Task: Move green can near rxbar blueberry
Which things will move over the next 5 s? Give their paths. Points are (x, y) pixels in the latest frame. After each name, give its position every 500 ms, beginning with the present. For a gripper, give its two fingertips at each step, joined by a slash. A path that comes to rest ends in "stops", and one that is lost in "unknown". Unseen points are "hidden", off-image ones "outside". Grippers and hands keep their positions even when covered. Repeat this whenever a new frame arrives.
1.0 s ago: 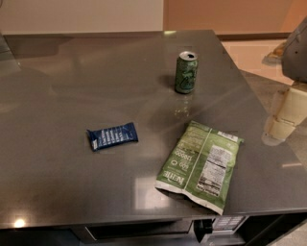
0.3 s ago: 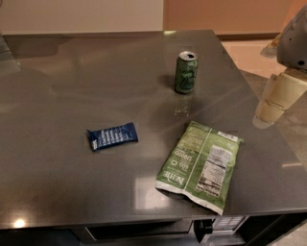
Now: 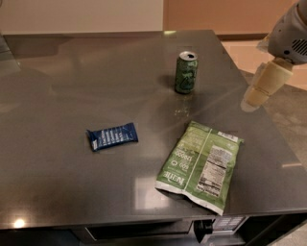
green soda can: (186, 73) (186, 73) (186, 73) (186, 73) (186, 73) (186, 72) (185, 71) (178, 71) (163, 72) (150, 83) (141, 96)
robot gripper with beige fingers: (247, 108)/(260, 47) (221, 86)/(240, 40) (197, 74)/(216, 41) (181, 72)/(198, 46) (176, 74)/(192, 50) (176, 74)/(187, 56) (176, 71)/(183, 59) (170, 71)/(177, 58) (155, 74)/(162, 59) (143, 85)/(149, 69) (135, 98)/(141, 81)

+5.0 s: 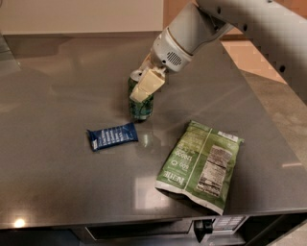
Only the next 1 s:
green soda can: (141, 96) (140, 99) (140, 102)
robot gripper with beige fingers: (135, 98)/(141, 81) (134, 102)/(141, 85) (134, 105)/(140, 88)

